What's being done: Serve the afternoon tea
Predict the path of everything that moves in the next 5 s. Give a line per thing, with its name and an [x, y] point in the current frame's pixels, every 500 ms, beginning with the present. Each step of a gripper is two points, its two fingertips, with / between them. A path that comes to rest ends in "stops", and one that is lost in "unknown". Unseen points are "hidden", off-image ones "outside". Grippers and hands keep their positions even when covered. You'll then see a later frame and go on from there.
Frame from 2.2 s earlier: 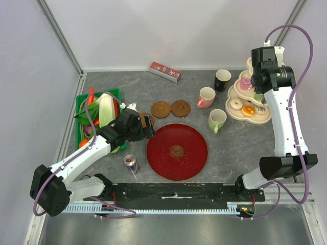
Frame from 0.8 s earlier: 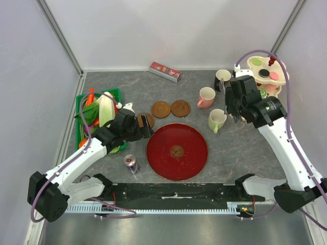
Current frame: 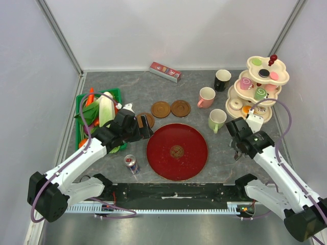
metal tongs: [237, 146] [232, 151] stops
light green mug: [217, 120] [217, 120] [217, 120] hidden hidden [217, 120] hidden hidden hidden [180, 101] [180, 101]
robot's left gripper: [137, 137]/[152, 133] [137, 137]/[152, 133] [136, 138]/[152, 135] [133, 141]/[149, 137] stops
robot's right gripper: [235, 144]/[246, 148] [225, 149]/[242, 156] [211, 137]/[229, 139] [204, 131]/[221, 132] [212, 124]/[221, 126] [217, 128]/[219, 128] [203, 118]/[206, 117] [185, 109]/[187, 108] [181, 109]/[184, 108] [176, 105]/[192, 103] [196, 94]/[213, 98]

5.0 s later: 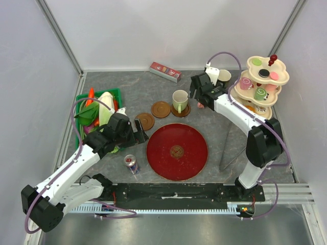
pink mug: [206, 97] [206, 97] [206, 97] [207, 98] [211, 106] [206, 124] [207, 126] [206, 124] [202, 125] [191, 124] [163, 114]
robot's left gripper: [131, 142]/[147, 138] [132, 141]/[148, 137] [132, 141]/[148, 136] [131, 140]/[148, 136] [154, 130]/[167, 132] [193, 133]/[205, 139] [196, 131]/[207, 136] [202, 133]/[204, 134] [201, 130]/[203, 131] [185, 137]/[187, 138] [159, 121]/[161, 121]
robot's right gripper: [195, 94]/[212, 98] [199, 95]/[215, 99] [200, 93]/[215, 97] [200, 93]/[215, 97] [208, 100]/[224, 103] [198, 118]/[216, 121] [198, 121]/[215, 124] [195, 121]/[212, 125] [196, 114]/[214, 121] [209, 82]/[226, 94] [208, 90]/[226, 99]

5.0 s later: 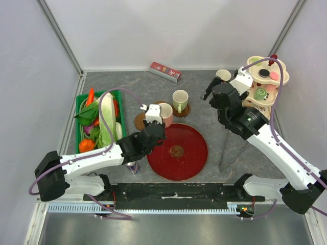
pink mug: [165, 115] [151, 104] [159, 100] stops
black mug: [222, 81] [222, 81] [222, 81] [222, 81] hidden hidden [222, 81] [222, 81] [222, 80] [211, 89] [204, 96]
robot's left gripper: [162, 123]/[164, 123] [151, 112]/[153, 112] [159, 105]/[161, 105] [159, 106]/[163, 105] [153, 105]/[169, 102] [148, 100]/[165, 96] [144, 103]/[160, 98] [141, 103]/[158, 99] [141, 104]/[158, 101] [169, 106]/[186, 111] [187, 111]/[202, 119]
robot's right gripper: [208, 89]/[226, 98] [216, 97]/[236, 104] [226, 100]/[245, 108] [226, 101]/[244, 110] [215, 92]/[233, 98] [210, 75]/[226, 80] [211, 77]/[225, 81] [215, 82]/[223, 85] [220, 83]/[220, 83] [217, 94]/[217, 94] [204, 101]/[204, 101]

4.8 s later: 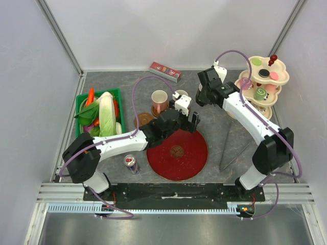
black mug: [204, 95] [204, 99] [202, 99] [198, 99] [198, 99] [196, 100] [193, 98] [182, 98] [147, 101] [138, 106] [138, 109]
robot's left gripper: [185, 111]/[200, 119] [193, 108]/[205, 114] [194, 103]/[203, 107] [189, 108]/[200, 114] [188, 110]/[198, 115] [196, 111]/[197, 111] [194, 108]/[196, 109] [184, 107]/[186, 108] [145, 108]/[147, 108] [139, 112]/[141, 112] [142, 116]/[144, 116]
robot's right gripper: [206, 99]/[206, 99] [201, 109]/[201, 109] [201, 103]/[201, 103] [198, 105]/[198, 105] [197, 106]/[197, 106] [195, 106]/[195, 106] [191, 99]/[206, 104] [211, 86]/[228, 95] [205, 97]/[223, 104] [203, 101]/[221, 108] [205, 104]/[223, 110]

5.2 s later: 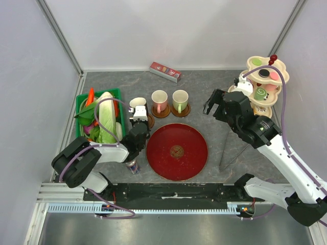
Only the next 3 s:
robot's left gripper: [142, 115]/[144, 115] [143, 117]/[145, 117] [143, 118]/[146, 118] [142, 122]/[150, 122] [136, 123]/[153, 121] [142, 119]/[160, 118] [125, 137]/[142, 135]
robot's right gripper: [205, 104]/[224, 110] [206, 105]/[224, 110] [206, 105]/[225, 111] [207, 106]/[225, 111] [206, 107]/[224, 113] [208, 116]/[226, 121] [217, 124]/[236, 130]

